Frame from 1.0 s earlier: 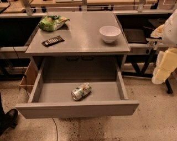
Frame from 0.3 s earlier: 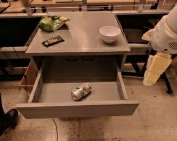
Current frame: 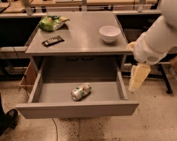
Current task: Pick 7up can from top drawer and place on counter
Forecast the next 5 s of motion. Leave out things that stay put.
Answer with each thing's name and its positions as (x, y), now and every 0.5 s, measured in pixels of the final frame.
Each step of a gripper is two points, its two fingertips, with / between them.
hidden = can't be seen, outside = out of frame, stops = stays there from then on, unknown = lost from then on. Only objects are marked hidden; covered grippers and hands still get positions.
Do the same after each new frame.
7up can: (81, 91) (81, 91) (81, 91) (81, 91) (81, 91) (81, 91) (81, 91) (81, 91) (80, 90) (83, 83) (88, 70)
robot gripper with yellow fingers: (132, 90)/(127, 47) (116, 95)/(110, 57) (107, 96)/(101, 60) (103, 96)/(97, 61) (101, 96)/(94, 64) (96, 96)/(89, 67) (91, 97)/(83, 69) (86, 98)/(79, 76) (82, 96)/(78, 83) (84, 89)/(81, 78) (89, 77)/(87, 65)

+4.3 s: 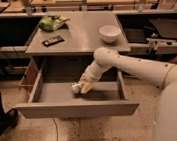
7up can: (81, 87) (86, 74) (92, 62) (94, 50) (90, 40) (84, 34) (79, 33) (79, 33) (80, 32) (81, 31) (79, 32)
robot gripper with yellow fingers: (83, 93)/(79, 82) (88, 81)/(85, 69) (93, 69)/(90, 57) (95, 57)/(93, 44) (90, 47)/(89, 35) (83, 40)/(84, 30) (77, 40)/(79, 29) (77, 39)/(80, 29) (78, 39)/(80, 28) (76, 41)/(83, 24) (75, 44)/(85, 20)

